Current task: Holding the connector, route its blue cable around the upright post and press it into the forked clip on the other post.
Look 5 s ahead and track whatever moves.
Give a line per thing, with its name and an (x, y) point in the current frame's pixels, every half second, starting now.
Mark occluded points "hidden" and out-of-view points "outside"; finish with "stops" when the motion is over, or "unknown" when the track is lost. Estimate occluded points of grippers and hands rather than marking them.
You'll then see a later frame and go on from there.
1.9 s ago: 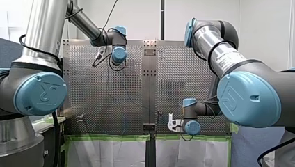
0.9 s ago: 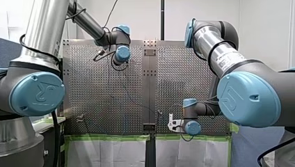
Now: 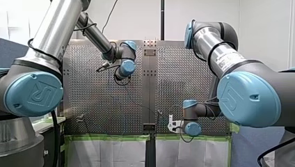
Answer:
robot's left gripper: (120, 77) (123, 84) (128, 96) (131, 100) (136, 104) (139, 107) (141, 107) (141, 108) (141, 108) (143, 112) (145, 117)
robot's right gripper: (182, 125) (182, 125) (181, 124) (181, 124) (180, 124) (180, 124) (177, 125) (175, 124) (174, 124) stops

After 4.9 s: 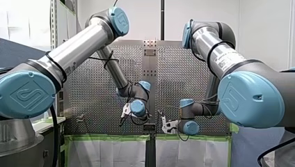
blue cable with connector: (126, 104) (126, 104) (126, 104) (126, 104) (126, 104) (127, 105) (128, 105) (129, 106) (131, 106) stops
robot's left gripper: (145, 116) (145, 117) (142, 115) (142, 115) (143, 114) (147, 114) (148, 115) (149, 116) (149, 115) (150, 113) (151, 112)
robot's right gripper: (172, 124) (171, 124) (171, 123) (170, 122) (170, 122) (172, 122) (175, 122) (177, 116) (179, 116) (181, 115) (184, 115)

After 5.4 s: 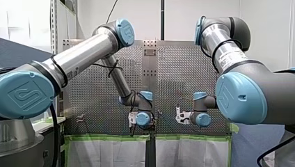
robot's left gripper: (151, 116) (151, 117) (151, 115) (151, 112) (150, 111) (150, 113) (156, 117) (157, 114) (156, 117) (157, 117) (158, 115)

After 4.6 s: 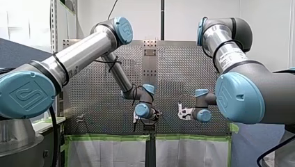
robot's left gripper: (157, 117) (158, 116) (157, 117) (157, 117) (158, 114) (156, 108) (152, 102) (148, 92) (144, 84) (138, 82) (132, 91)

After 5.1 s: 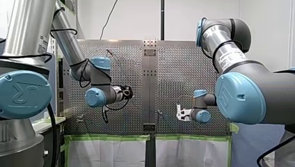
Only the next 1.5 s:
blue cable with connector: (135, 108) (135, 108) (136, 106) (139, 104)
robot's right gripper: (186, 112) (185, 113) (187, 112) (189, 105)

